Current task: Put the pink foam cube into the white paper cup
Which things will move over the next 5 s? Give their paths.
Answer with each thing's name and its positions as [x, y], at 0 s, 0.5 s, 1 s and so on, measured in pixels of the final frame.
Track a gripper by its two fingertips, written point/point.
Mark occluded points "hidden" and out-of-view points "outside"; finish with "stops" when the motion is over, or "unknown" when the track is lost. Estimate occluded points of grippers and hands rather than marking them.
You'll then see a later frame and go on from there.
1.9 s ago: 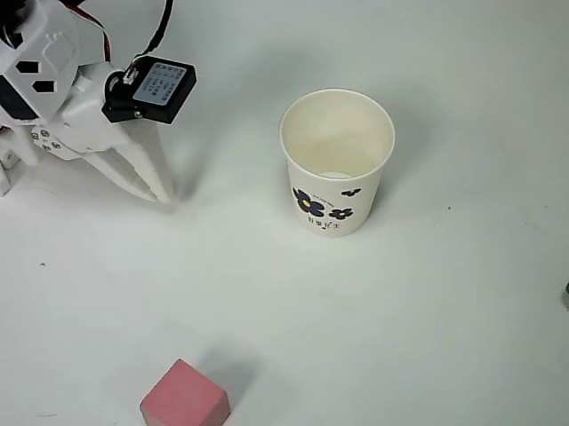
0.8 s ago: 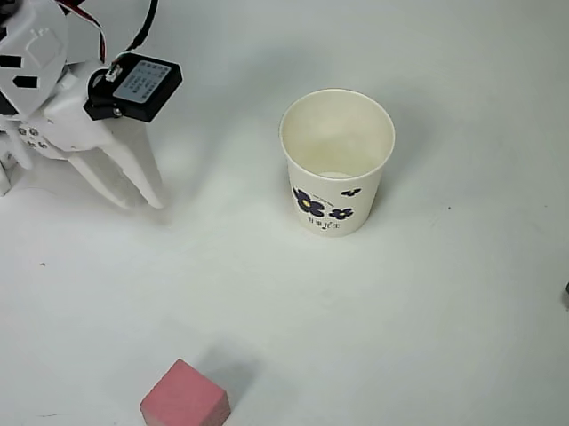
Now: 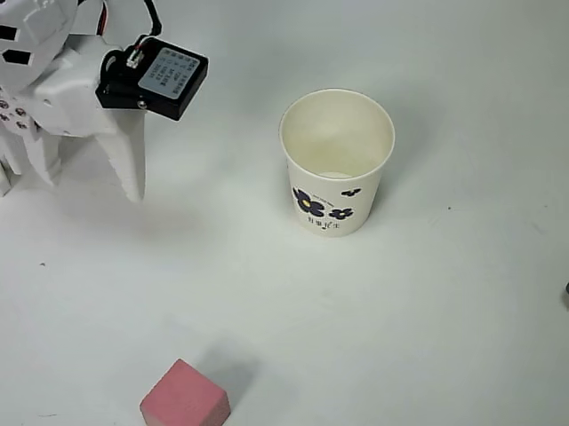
pink foam cube: [185, 401] [185, 401] [185, 401] [185, 401] [185, 401] [185, 401] [185, 401] [185, 401] [196, 404] [211, 384] [270, 305]
gripper: [134, 197]/[70, 180] [153, 242]/[74, 214] [204, 305]/[123, 270] [213, 350]/[135, 304] [221, 372]/[140, 328] [237, 393]/[153, 352] [229, 413]/[146, 370] outside/[168, 397] outside/[193, 412] [244, 420]/[205, 401] [305, 343]/[260, 331]

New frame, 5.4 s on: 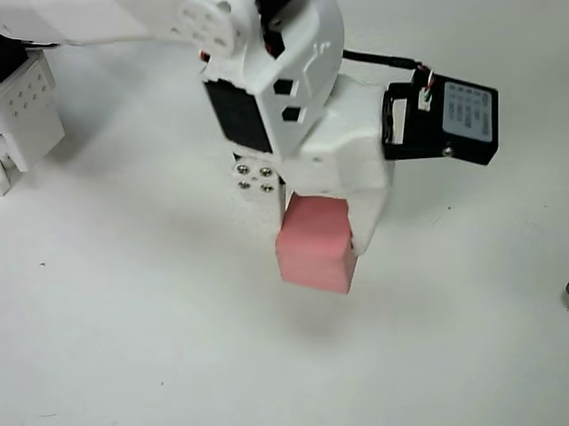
pink foam cube: [317, 242] [331, 140] [339, 79] [338, 113] [338, 146] [338, 160] stops
gripper: [354, 257]/[306, 251] [370, 145]/[323, 143] [371, 93]/[327, 90] [352, 85]/[275, 74] [351, 77]/[252, 68] [261, 95]/[250, 91] [209, 105]/[209, 105] [237, 155]/[237, 155] [232, 168]/[232, 168] [227, 204]/[227, 204] [153, 218]/[153, 218]

